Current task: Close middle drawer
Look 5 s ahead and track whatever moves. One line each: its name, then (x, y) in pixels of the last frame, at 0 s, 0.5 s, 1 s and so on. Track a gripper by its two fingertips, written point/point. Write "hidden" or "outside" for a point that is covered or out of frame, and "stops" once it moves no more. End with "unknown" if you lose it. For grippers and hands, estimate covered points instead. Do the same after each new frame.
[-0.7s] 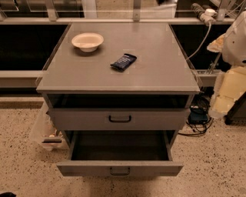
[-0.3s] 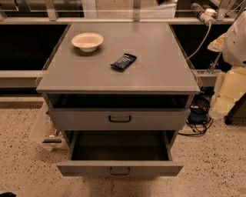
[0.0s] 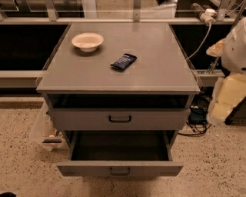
robot gripper with yellow fingers: (207, 52)/(212, 122) (191, 76)/(189, 160) (175, 112)/(166, 185) (164, 146)/(153, 195) (166, 155)/(157, 195) (174, 160)/(161, 195) (175, 165)/(160, 195) (169, 170)/(157, 191) (164, 174)/(159, 184) (161, 173)/(161, 176) (158, 164)/(157, 167)

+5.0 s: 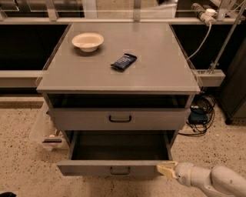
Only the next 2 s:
gray drawer with black handle: (120, 149) (120, 143) (120, 138) (120, 134) (120, 130)
robot gripper with yellow fingers: (158, 164)/(157, 167) (155, 163)/(155, 166) (154, 161)/(153, 164) (153, 158)/(152, 160) (151, 154)/(151, 157)

